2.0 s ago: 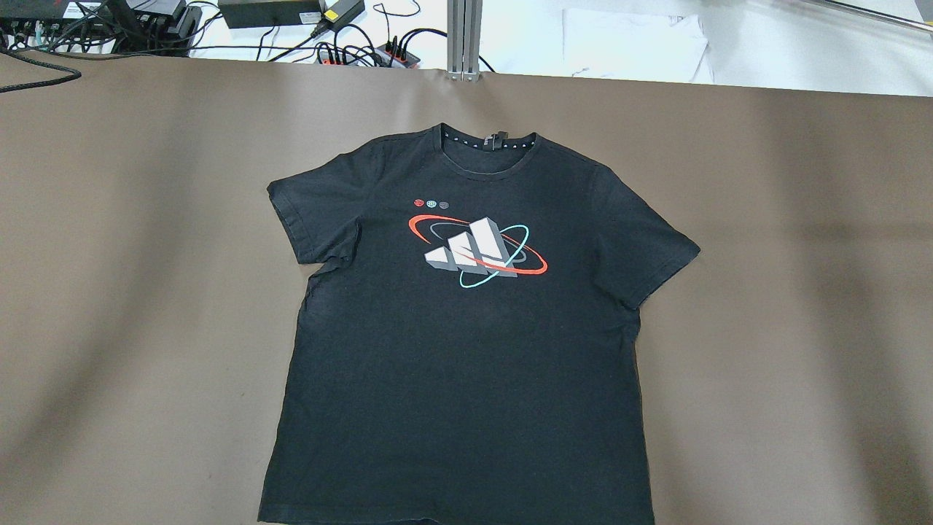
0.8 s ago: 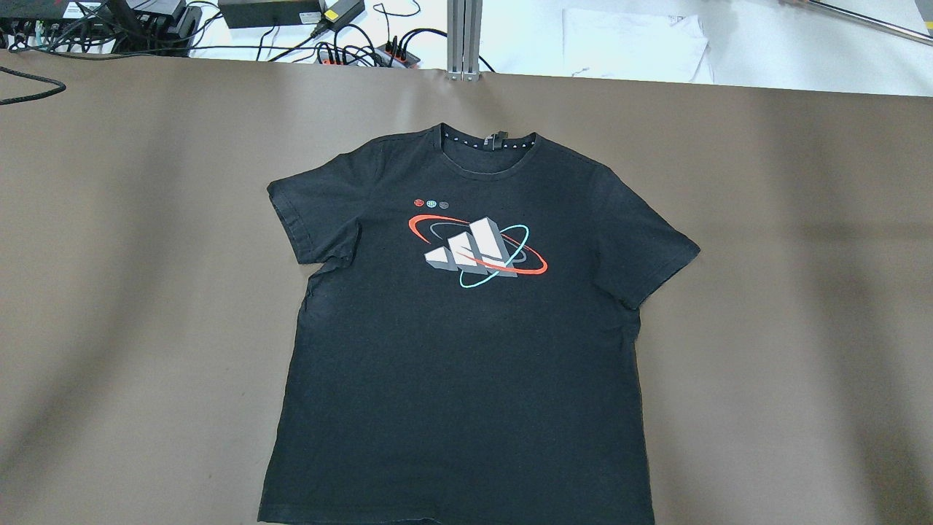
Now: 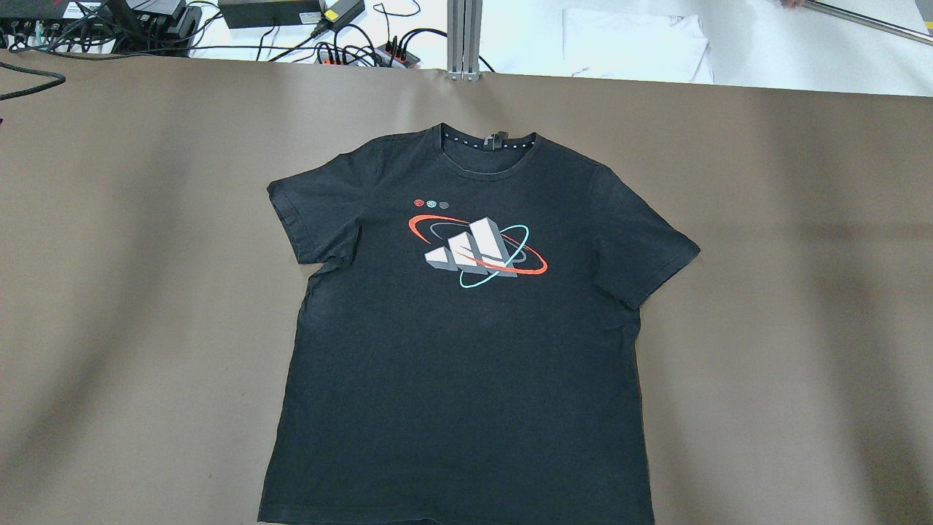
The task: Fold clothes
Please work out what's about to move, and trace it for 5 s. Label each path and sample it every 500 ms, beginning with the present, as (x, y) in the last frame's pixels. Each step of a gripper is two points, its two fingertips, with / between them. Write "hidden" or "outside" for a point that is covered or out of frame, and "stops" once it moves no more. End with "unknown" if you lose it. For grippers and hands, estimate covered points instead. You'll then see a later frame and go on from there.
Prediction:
robot's left gripper: outside (33, 120)/(94, 137) (157, 135)/(208, 137) (220, 132)/(265, 127) (250, 133)/(294, 126) (257, 129)/(301, 121) (259, 127)/(303, 120) (259, 127)/(303, 120) (264, 129)/(307, 122) stops
robot's right gripper: outside outside (922, 211)/outside (843, 215)/(896, 212) (747, 231)/(792, 232) (684, 235)/(727, 236) (666, 245)/(708, 246) (664, 252)/(703, 252) (676, 253)/(685, 253) (674, 246)/(676, 246) (618, 218)/(619, 218)

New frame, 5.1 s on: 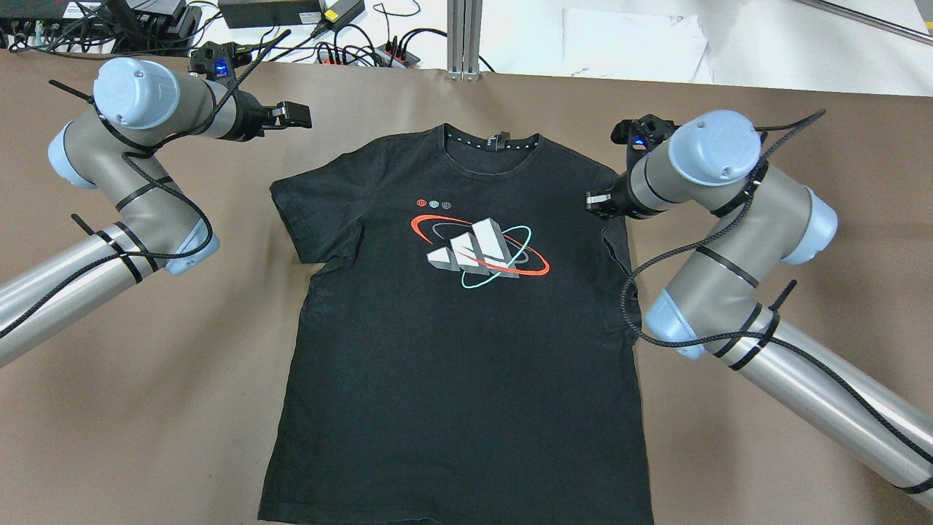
robot's left gripper: (266, 130)/(310, 123) (263, 133)/(306, 124) (258, 138)/(301, 129) (270, 147)/(313, 138) (267, 155)/(310, 151) (268, 168)/(312, 169) (270, 183)/(314, 186) (262, 187)/(305, 193) (272, 188)/(299, 192) (289, 190)/(291, 190) (296, 181)/(296, 181)
robot's right gripper: (602, 215)/(603, 215) (546, 198)/(547, 198) (530, 193)/(536, 193) (498, 183)/(546, 182) (495, 181)/(545, 182) (495, 183)/(545, 183) (499, 185)/(549, 186) (508, 191)/(558, 192) stops

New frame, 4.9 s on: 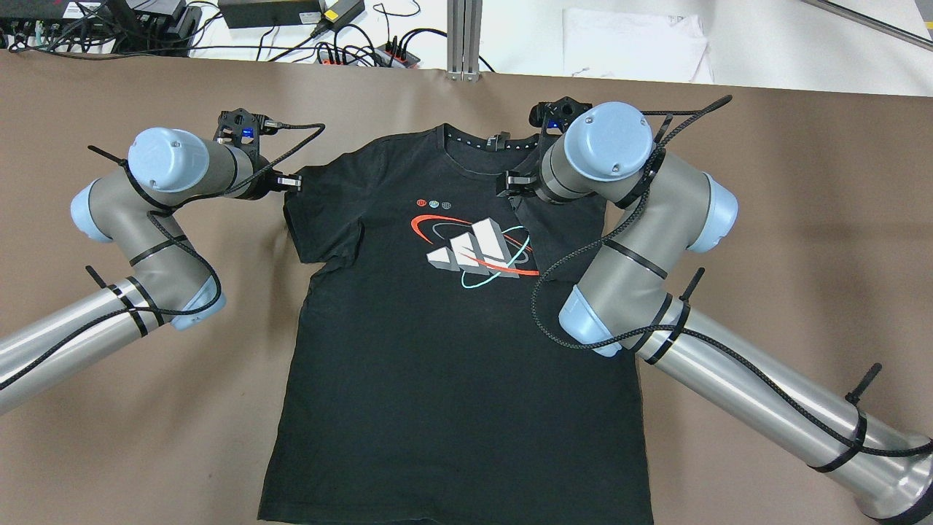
robot's left gripper: (293, 184)/(294, 184) (310, 170)/(312, 170) (360, 173)/(361, 173) (410, 202)/(411, 202) (420, 213)/(421, 212) (421, 197)/(422, 196) (425, 175)/(426, 175) (429, 162)/(430, 161) (422, 164)/(447, 156) (409, 171)/(458, 156) (365, 192)/(415, 175)
robot's right gripper: (511, 193)/(561, 195) (511, 194)/(561, 195) (510, 195)/(560, 196) (510, 201)/(560, 202) (514, 203)/(564, 205) (514, 206)/(564, 207) (513, 208)/(564, 209) (513, 208)/(563, 209) (512, 208)/(562, 209) (505, 211)/(556, 212) (518, 234)/(569, 235)

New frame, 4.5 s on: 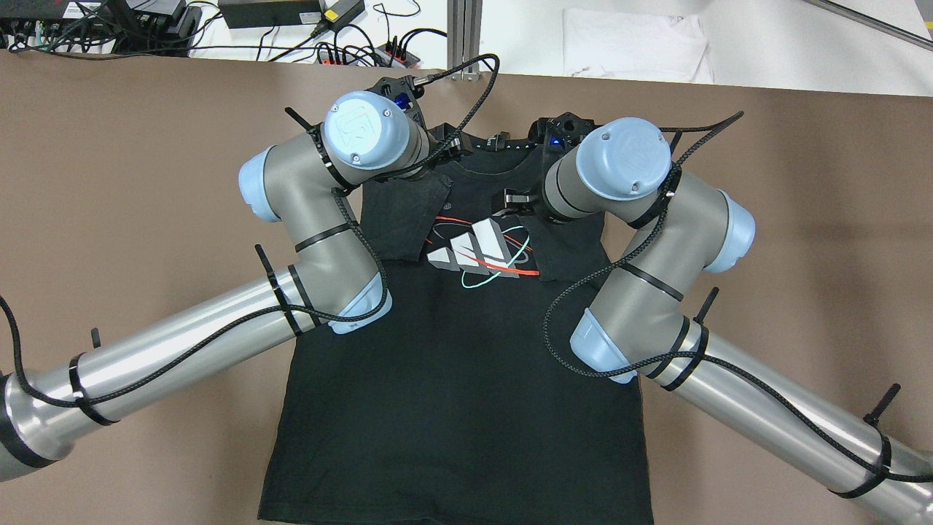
robot's left gripper: (408, 172)/(457, 157) (361, 194)/(411, 177) (301, 232)/(352, 212) (274, 256)/(320, 232) (259, 273)/(304, 251) (258, 312)/(303, 294) (236, 323)/(280, 305) (233, 323)/(277, 306) stops
robot's right gripper: (504, 212)/(556, 213) (520, 236)/(571, 237) (574, 280)/(626, 281) (622, 313)/(675, 319) (652, 365)/(699, 377) (658, 420)/(702, 430) (622, 473)/(668, 482) (624, 502)/(671, 509) (627, 519)/outside outside outside

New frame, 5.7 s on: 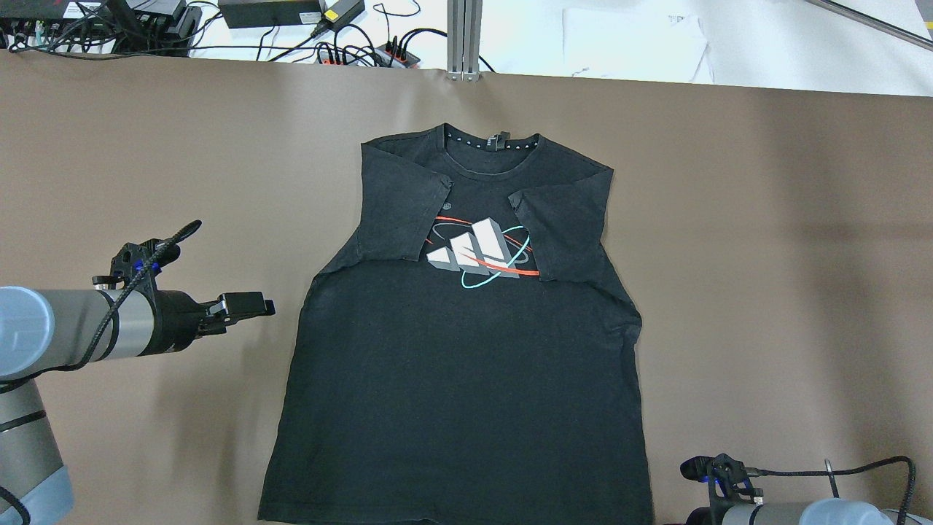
black t-shirt: (466, 338) (466, 338) (466, 338) (466, 338) (466, 338) (466, 338) (466, 338) (465, 340) (466, 357) (472, 382) (473, 382)
robot's left gripper: (228, 325)/(273, 308) (233, 336)/(277, 319) (246, 414)/(292, 400) (256, 487)/(303, 479) (253, 501)/(301, 493) (256, 501)/(298, 495) (284, 498)/(289, 497) (278, 498)/(279, 497) (281, 521)/(283, 520) outside (246, 503)/(248, 502)

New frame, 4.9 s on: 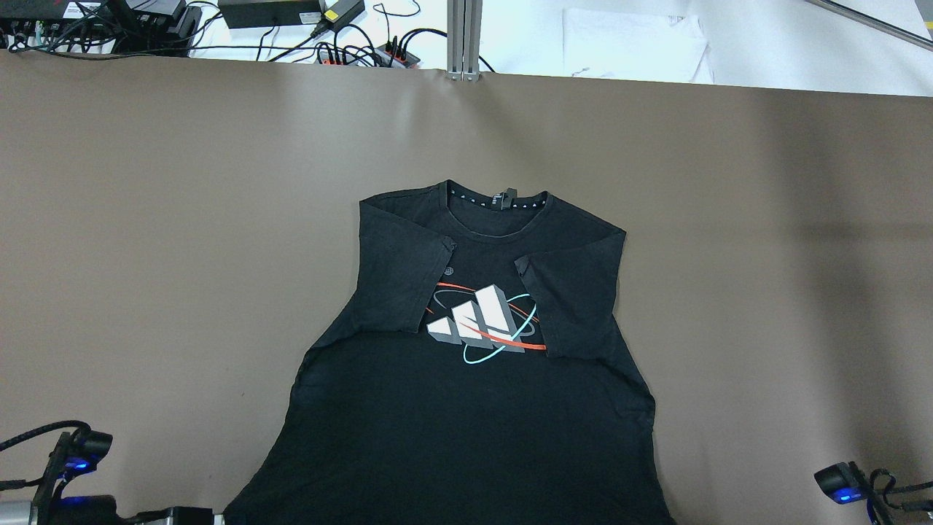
black t-shirt: (471, 384) (478, 375) (480, 345) (481, 328) (480, 315) (477, 303) (477, 289) (478, 277) stops
robot's left gripper: outside (261, 436)/(262, 436) (263, 366)/(264, 365) (284, 309)/(285, 308) (292, 266)/(294, 264) (314, 223)/(316, 222) (318, 189)/(319, 188) (322, 172)/(323, 171) (313, 162)/(314, 161) (328, 160)/(329, 159) (313, 170)/(338, 149)
robot's right gripper: outside (695, 506)/(696, 506) (700, 416)/(700, 417) (693, 337)/(693, 338) (681, 287)/(682, 288) (654, 258)/(655, 259) (660, 221)/(661, 222) (664, 204)/(665, 205) (663, 201)/(664, 201) (640, 186)/(641, 187) (632, 184)/(645, 192)

